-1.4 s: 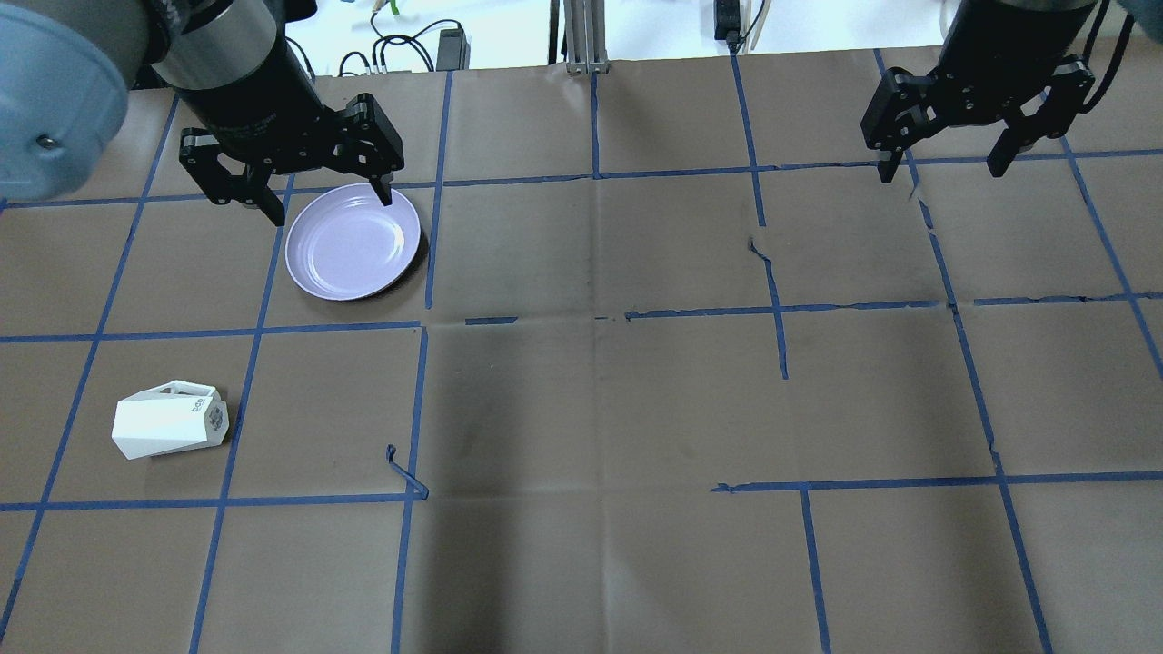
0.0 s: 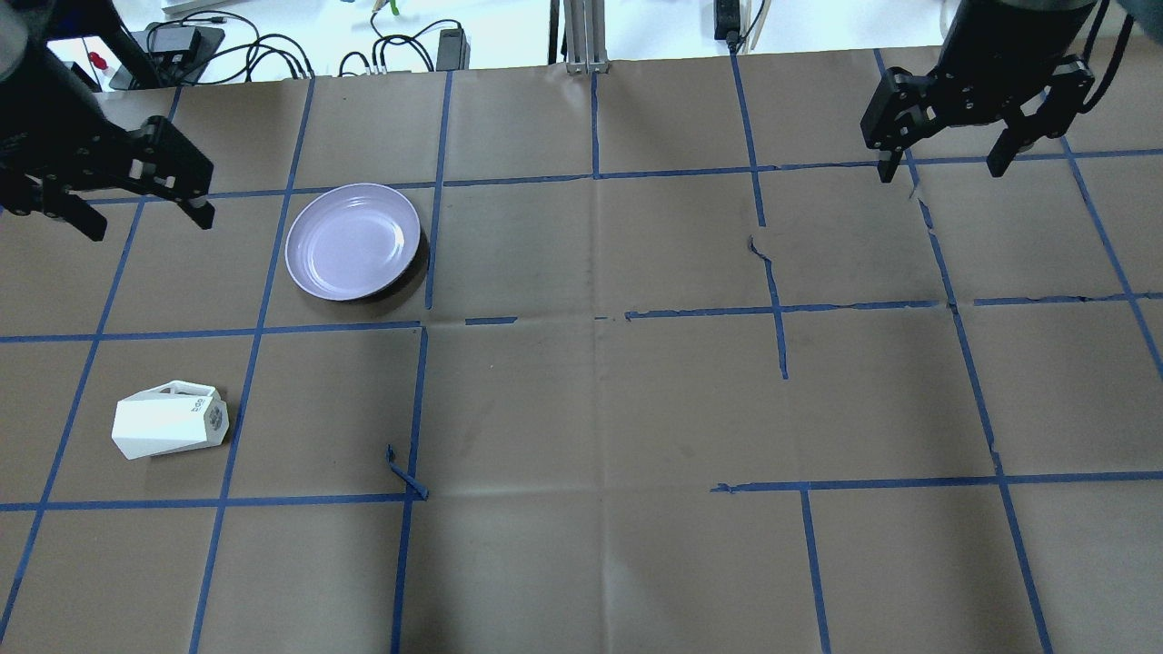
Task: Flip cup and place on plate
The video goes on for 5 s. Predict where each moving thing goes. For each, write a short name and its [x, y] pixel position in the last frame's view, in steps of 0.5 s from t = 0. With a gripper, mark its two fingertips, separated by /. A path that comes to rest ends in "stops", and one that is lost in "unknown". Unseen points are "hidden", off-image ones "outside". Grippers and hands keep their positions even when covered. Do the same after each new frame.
robot's left gripper: [113, 230]/[212, 219] outside/[33, 271] outside outside [64, 432]/[40, 430] [102, 434]/[72, 431] [120, 428]/[83, 420] [133, 418]/[93, 407] [143, 406]/[104, 393] [141, 402]/[130, 398] [123, 395]/[122, 394]

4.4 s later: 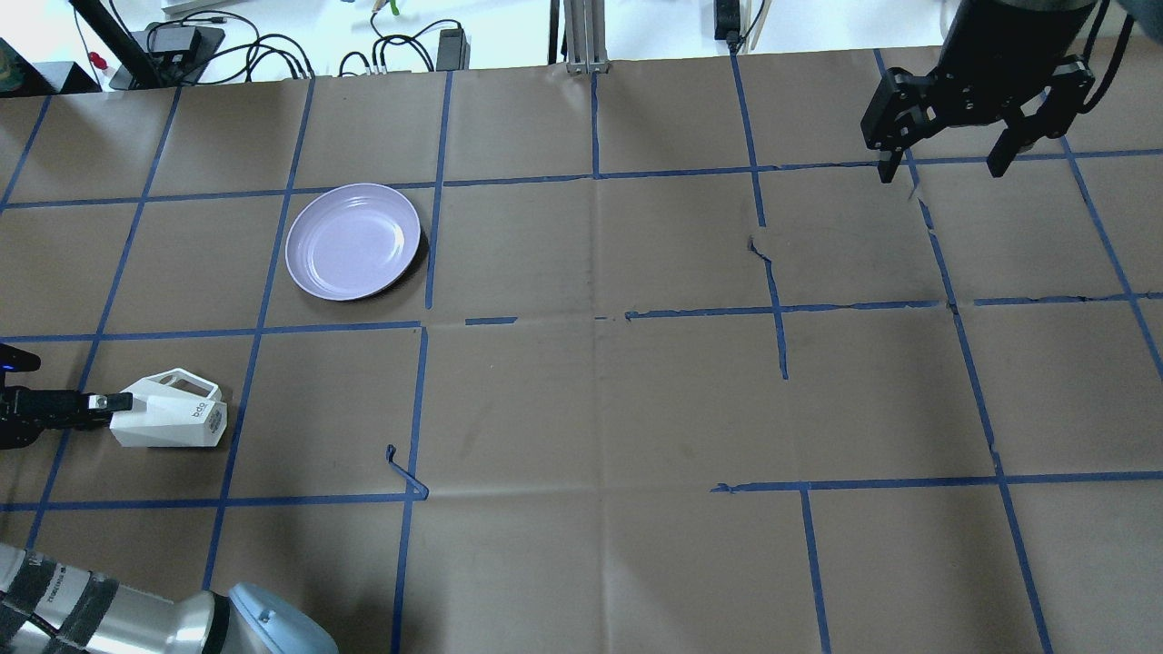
white faceted cup: [169, 412] [159, 411] [159, 345] [161, 276] [193, 231] [260, 213] [327, 194] [335, 203] [343, 211] [349, 218] [349, 218]
robot's left gripper: [143, 403]/[127, 397] [131, 398]/[129, 398] [68, 355]/[66, 354] [100, 258]/[101, 256] [210, 177]/[213, 177] [299, 142]/[302, 143] [349, 173]/[352, 174] [362, 199]/[366, 200] [311, 177]/[354, 190] [247, 161]/[323, 180] [239, 156]/[326, 161]

